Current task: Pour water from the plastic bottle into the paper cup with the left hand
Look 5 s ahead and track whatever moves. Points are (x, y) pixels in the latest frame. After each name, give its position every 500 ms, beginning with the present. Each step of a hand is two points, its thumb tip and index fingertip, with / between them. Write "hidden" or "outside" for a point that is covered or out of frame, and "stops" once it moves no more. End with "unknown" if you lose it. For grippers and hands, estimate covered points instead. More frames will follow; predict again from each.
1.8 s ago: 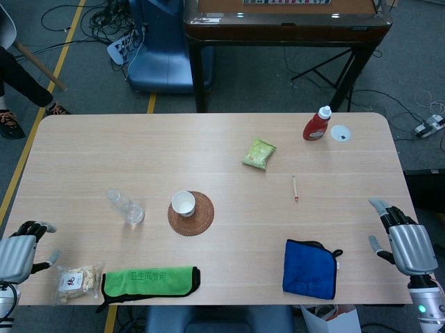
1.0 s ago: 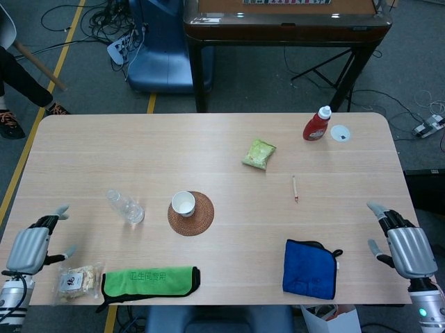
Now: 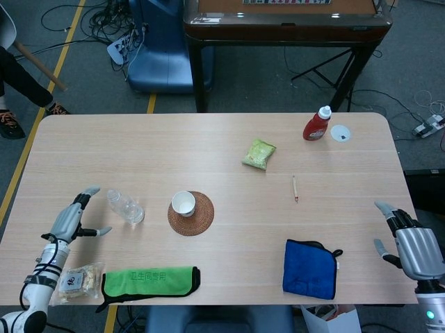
clear plastic bottle: (127, 207) (127, 207) (129, 206) (130, 207) (130, 208) (133, 209) (136, 206) (139, 200) (139, 196) stops
left robot hand: (111, 228)/(99, 188) (129, 225)/(119, 188) (139, 221)/(127, 185) (142, 219)/(131, 187) (143, 217)/(134, 192) (146, 217)/(136, 195) (150, 216)/(140, 192) (148, 209)/(142, 186) (145, 205)/(141, 182) (141, 204)/(143, 181) (139, 203)/(143, 182)
right robot hand: (376, 240)/(375, 203) (378, 240)/(376, 202) (378, 240)/(378, 202) (380, 240)/(380, 202) (381, 240)/(380, 203) (381, 240)/(380, 205) (382, 241)/(380, 206) (383, 241)/(382, 207) stops

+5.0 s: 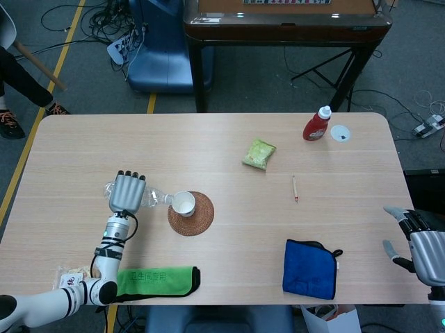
clear plastic bottle: (137, 195) (139, 196) (140, 196) (140, 195) (140, 194) (139, 195) (138, 196) (139, 196) (148, 193) (139, 188) (124, 191)
left robot hand: (139, 203)/(143, 182) (140, 204)/(147, 184) (141, 204)/(149, 184) (142, 203)/(149, 182) (142, 203)/(149, 182) (142, 204)/(149, 183) (140, 204)/(147, 184) (140, 204)/(147, 183) (151, 200)/(148, 178) (149, 195)/(137, 174) (139, 195)/(122, 175)

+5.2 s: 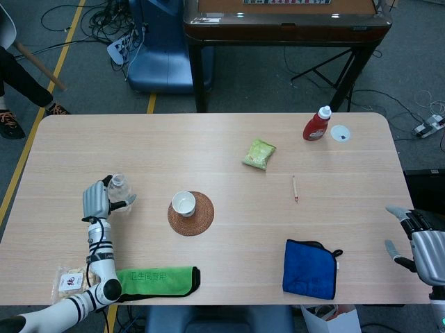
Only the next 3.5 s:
left robot hand: (135, 196)/(117, 176) (133, 199)/(115, 176) (132, 202)/(116, 176) (126, 208)/(108, 176) (104, 223)/(91, 184) (88, 240)/(82, 212) (79, 254)/(76, 229) (76, 255)/(73, 231)

